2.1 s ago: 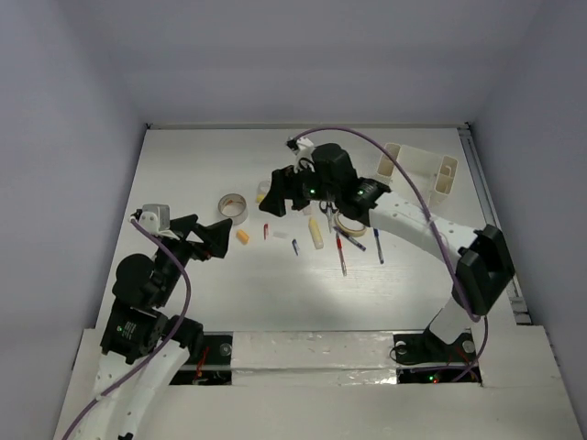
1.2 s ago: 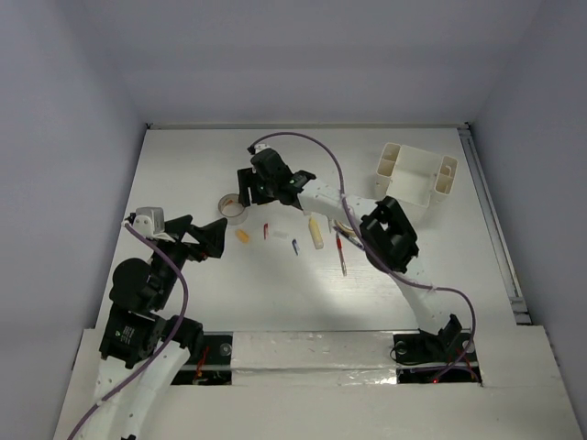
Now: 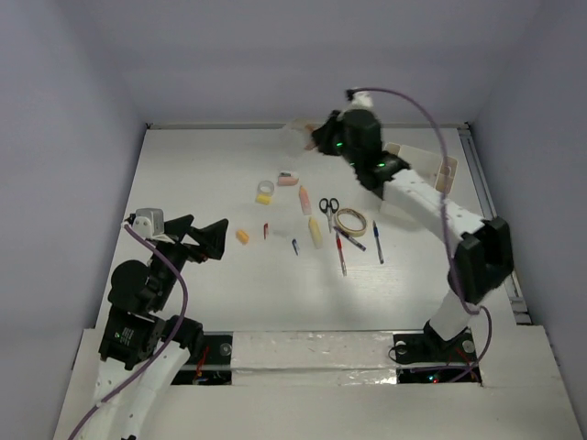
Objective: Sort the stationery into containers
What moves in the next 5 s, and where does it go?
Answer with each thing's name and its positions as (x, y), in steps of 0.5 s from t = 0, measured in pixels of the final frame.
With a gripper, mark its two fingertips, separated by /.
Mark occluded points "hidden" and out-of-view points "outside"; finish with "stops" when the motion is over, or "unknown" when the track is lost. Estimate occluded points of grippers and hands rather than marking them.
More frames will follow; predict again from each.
wide clear tape roll: (299, 137) (415, 146) (416, 165) (414, 176) stops
thin cream tape roll: (350, 222) (350, 222) (350, 222) (350, 222) (350, 222) (351, 222) (352, 222) hidden (406, 183) (401, 186) (396, 187)
robot's right gripper: (315, 133)/(315, 133) (435, 144)/(435, 144) (435, 158)/(437, 158) (417, 160)/(426, 162) (335, 213)/(344, 211) (336, 225)/(343, 223) (341, 218)/(341, 218) (365, 168)/(366, 168) (408, 164)/(409, 164) (392, 152)/(409, 157) (292, 170)/(299, 169)

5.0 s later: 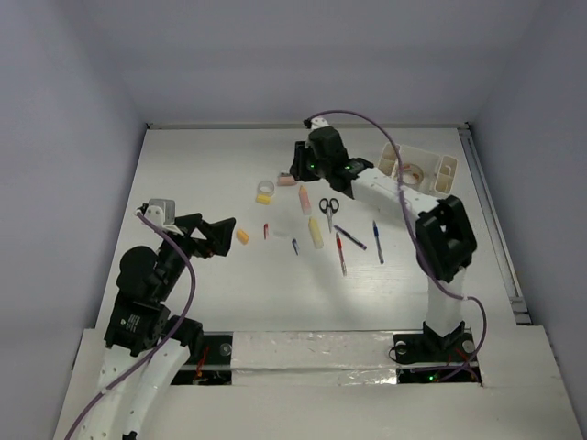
small clear tape roll: (266, 188) (266, 188) (266, 188) (265, 186) (280, 175) (382, 138) hidden hidden hidden hidden hidden
robot's right gripper: (292, 170)/(298, 169) (272, 192)/(284, 193) (268, 188)/(280, 189) (274, 185)/(275, 185) (272, 176)/(272, 176) (397, 143)/(397, 143) (414, 177)/(423, 179) (390, 166)/(403, 168) (318, 219)/(331, 215) (309, 225)/(322, 221) (311, 224)/(316, 222)

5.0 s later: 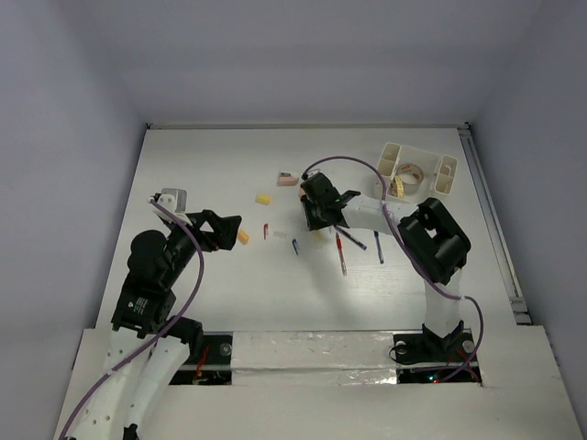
yellow highlighter: (316, 232) (302, 203) (277, 208) (252, 212) (241, 214) (240, 214) (235, 214) stops
robot's left gripper: (208, 212)/(239, 216) (229, 217)/(256, 223) (235, 217)/(257, 223) (245, 221)/(250, 222) (245, 220)/(248, 221) (247, 223)/(249, 224) (238, 221)/(241, 222) stops
robot's right gripper: (311, 224)/(316, 222) (294, 191)/(300, 190) (255, 190)/(260, 189) (234, 203)/(239, 202) (238, 201)/(246, 197) (283, 170)/(289, 166) (260, 181)/(266, 174) (247, 204)/(257, 188) (253, 199)/(262, 187) (258, 197)/(260, 195) (261, 173)/(265, 170)

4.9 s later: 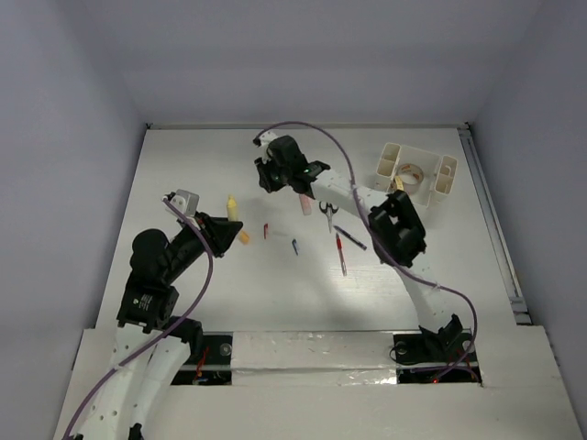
yellow highlighter cap: hidden (266, 139) (240, 173) (232, 183) (231, 186) (233, 185) (230, 186) (228, 188) (224, 194) (225, 199) (232, 205)
robot's right gripper: (260, 183)/(265, 180) (261, 128)/(266, 127) (235, 160)/(240, 159) (228, 170)/(233, 169) (227, 174)/(232, 174) (229, 169)/(235, 168) (226, 172)/(231, 171) (224, 174)/(230, 172) (220, 181)/(225, 179) (220, 188)/(225, 187) (220, 192)/(225, 191)

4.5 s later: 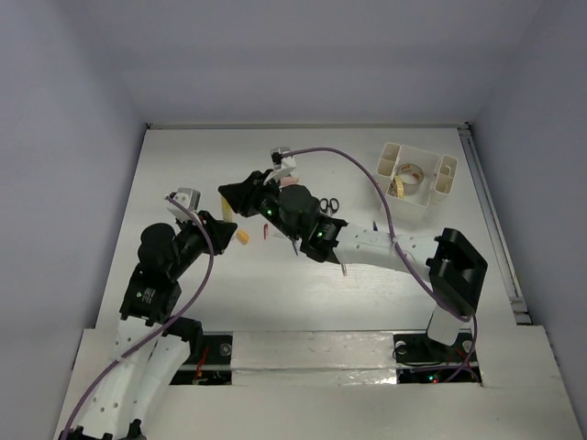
yellow highlighter: (228, 215) (233, 221) (237, 226) (236, 216) (236, 206) (242, 204) (258, 214) (263, 224) (263, 225) (293, 189) (383, 131)
yellow highlighter cap: (225, 199) (232, 205) (238, 212) (239, 202) (239, 191) (246, 187) (261, 193) (268, 202) (267, 203) (298, 176) (389, 123)
robot's left gripper: (230, 221)/(233, 222) (230, 223)/(233, 223) (238, 231)/(241, 232) (241, 234)/(243, 234) (240, 231)/(243, 232) (235, 203)/(238, 204) (262, 218)/(262, 219) (267, 227)/(267, 229) (268, 230)/(269, 232) (249, 211)/(266, 232) (236, 221)/(260, 240)
robot's right gripper: (220, 188)/(225, 187) (220, 192)/(225, 191) (234, 205)/(239, 204) (236, 208)/(240, 208) (242, 209)/(246, 209) (274, 228)/(287, 216) (268, 231)/(277, 206) (256, 223)/(263, 199) (255, 205)/(257, 201) (290, 167)/(293, 164) (386, 109)/(391, 111)

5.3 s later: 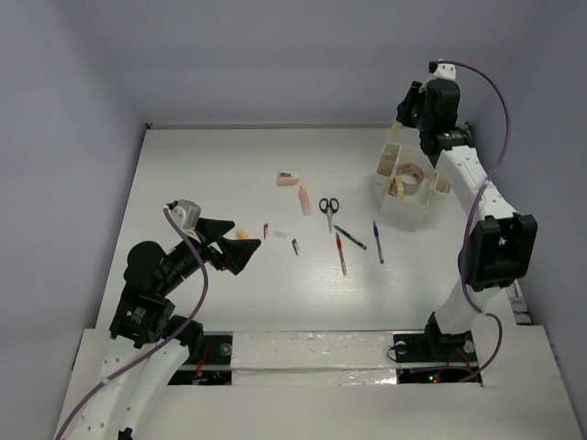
yellow highlighter: (395, 128) (395, 137) (390, 151) hidden (386, 155) stops
yellow highlighter cap: (399, 121) hidden (387, 150) hidden (386, 151) stops
peach orange highlighter: (305, 200) (305, 200) (305, 200) (305, 200) (305, 200) (305, 200) (305, 200) (308, 194) (254, 202) (236, 213) (233, 214)
robot's left gripper: (235, 222)/(260, 239) (233, 221)/(259, 237) (233, 221)/(258, 237) (231, 220)/(257, 235) (231, 218)/(258, 231) (229, 217)/(256, 229) (229, 217)/(256, 229) (237, 220)/(259, 230) (234, 219)/(256, 227) (235, 219)/(246, 222) (238, 219)/(240, 220)
robot's right gripper: (401, 105)/(407, 106) (400, 115)/(406, 116) (389, 126)/(405, 128) (364, 126)/(377, 126) (301, 188)/(319, 184) (292, 193)/(307, 189) (299, 194)/(305, 192) (300, 186)/(306, 185) (239, 188)/(245, 185) (226, 202)/(231, 199) (222, 206)/(227, 203)

